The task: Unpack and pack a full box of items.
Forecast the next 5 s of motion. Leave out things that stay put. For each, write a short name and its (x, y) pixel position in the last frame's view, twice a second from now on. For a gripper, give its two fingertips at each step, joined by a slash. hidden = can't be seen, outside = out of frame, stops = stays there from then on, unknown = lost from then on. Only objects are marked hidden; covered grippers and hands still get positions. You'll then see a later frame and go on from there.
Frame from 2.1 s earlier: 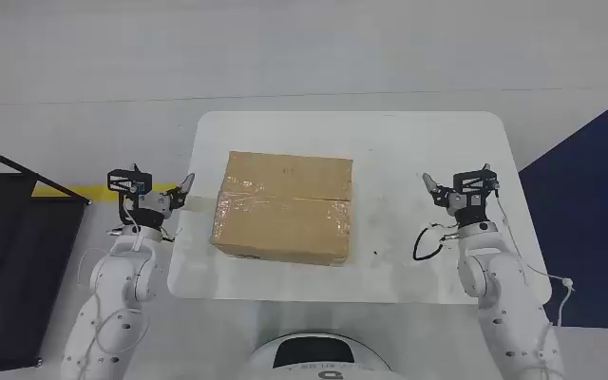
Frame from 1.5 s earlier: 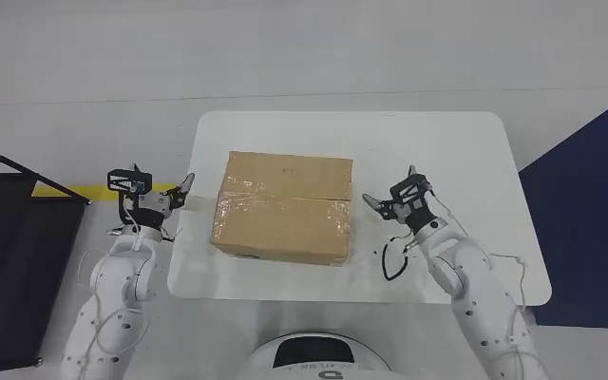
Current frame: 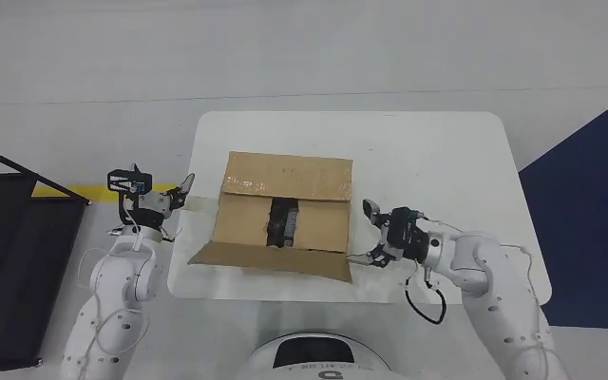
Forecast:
robot's left gripper: (132, 167)/(195, 175) (132, 167)/(195, 175) (132, 167)/(195, 175) (132, 167)/(195, 175) (132, 167)/(195, 175) (132, 167)/(195, 175) (132, 167)/(195, 175) (208, 173)/(257, 203) (212, 161)/(265, 195) (258, 161)/(302, 200) (258, 163)/(298, 203)
robot's right gripper: (344, 263)/(359, 205) (345, 269)/(364, 211) (351, 258)/(374, 201) (328, 228)/(353, 177) (337, 180)/(379, 138) (336, 149)/(377, 124) (354, 181)/(391, 137) (353, 216)/(382, 176) (352, 216)/(382, 178) (360, 214)/(391, 179) (354, 214)/(383, 180)

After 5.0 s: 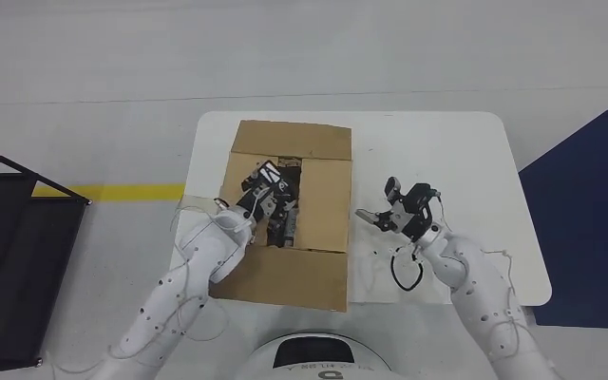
robot's left gripper: (258, 163)/(298, 203) (275, 151)/(321, 193) (320, 166)/(359, 215) (281, 139)/(331, 177) (153, 160)/(206, 171) (173, 188)/(217, 197) (196, 198)/(238, 212) (202, 200)/(243, 217) (198, 200)/(238, 215) (130, 207)/(164, 208) (97, 218)/(124, 216)
robot's right gripper: (354, 214)/(383, 180) (347, 222)/(371, 185) (436, 223)/(458, 182) (383, 231)/(405, 184) (359, 224)/(384, 181) (339, 224)/(365, 173) (285, 244)/(299, 194) (260, 243)/(275, 211) (249, 225)/(249, 200) (193, 260)/(206, 223) (174, 267)/(192, 226)

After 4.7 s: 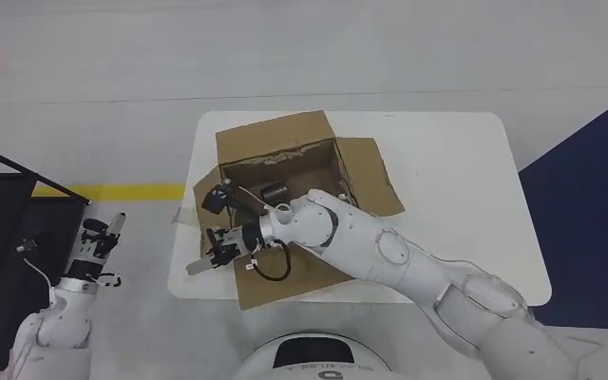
cardboard box: (289, 200) (289, 200) (289, 200) (294, 200) (297, 205) stops
white bottle: hidden hidden (298, 218) (303, 218) (305, 227) stops
dark metal cylinder: (275, 195) hidden (275, 195) (278, 195) (285, 197) stops
robot's left gripper: (95, 220)/(123, 214) (106, 206)/(138, 211) (121, 187)/(164, 205) (163, 188)/(207, 208) (171, 186)/(213, 206) (137, 190)/(174, 197) (133, 193)/(168, 198) (133, 193)/(168, 198) (136, 193)/(170, 197) (166, 198)/(201, 207) (173, 201)/(209, 211)
robot's right gripper: (187, 274)/(208, 240) (191, 250)/(204, 201) (297, 229)/(313, 183) (321, 221)/(343, 194) (322, 264)/(333, 231) (311, 229)/(333, 192) (301, 225)/(327, 188) (301, 225)/(327, 188) (285, 233)/(316, 199) (278, 227)/(317, 203) (276, 219)/(319, 204)

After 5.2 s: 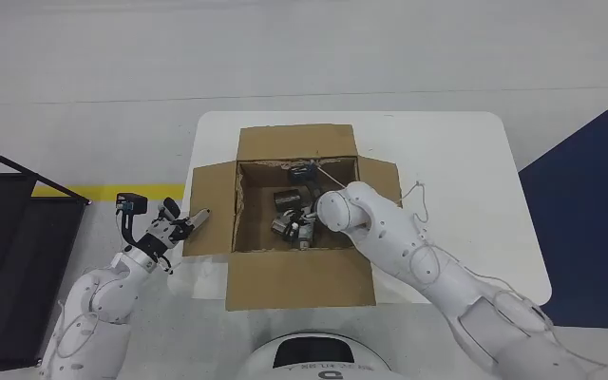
white bottle: (306, 228) (304, 229) (304, 229) (306, 229) (299, 224) (340, 174) (363, 162) (393, 178) (424, 193) (447, 206) (442, 209)
dark metal cylinder: (288, 199) (286, 200) (289, 197) (289, 197) (286, 194) (290, 199) (294, 209) stops
white tape ring: (291, 218) (287, 218) (272, 220) stops
robot's right gripper: (280, 220)/(323, 207) (284, 217)/(313, 209) (298, 212)/(301, 211) (291, 215)/(311, 208) (290, 204)/(300, 201) (333, 154)/(343, 151) (359, 142)/(368, 139) (462, 166)/(472, 169) (467, 184)/(478, 187) (446, 189)/(456, 192) (437, 190)/(455, 195)

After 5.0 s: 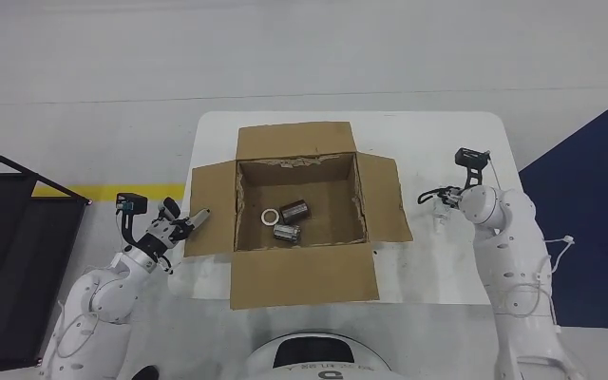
robot's right gripper: (437, 190)/(455, 195) (437, 184)/(457, 189) (404, 166)/(426, 164) (343, 165)/(391, 151) (285, 211)/(324, 163) (278, 224)/(304, 190) (288, 217)/(314, 190) (292, 221)/(314, 188) (288, 215)/(300, 191) (286, 208)/(296, 189) (298, 208)/(307, 193)

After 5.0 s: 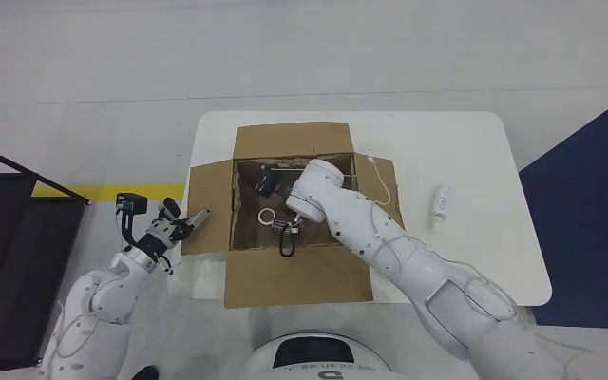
dark metal cylinder: hidden hidden hidden hidden hidden hidden hidden hidden hidden (380, 179) (420, 194)
robot's right gripper: (298, 208)/(307, 193) (309, 202)/(310, 201) (307, 215)/(323, 191) (307, 230)/(336, 187) (319, 217)/(334, 196) (326, 196)/(327, 196) (328, 196)/(329, 196) (314, 192)/(315, 191) (321, 181)/(322, 180) (415, 162)/(416, 162) (477, 197)/(478, 197)

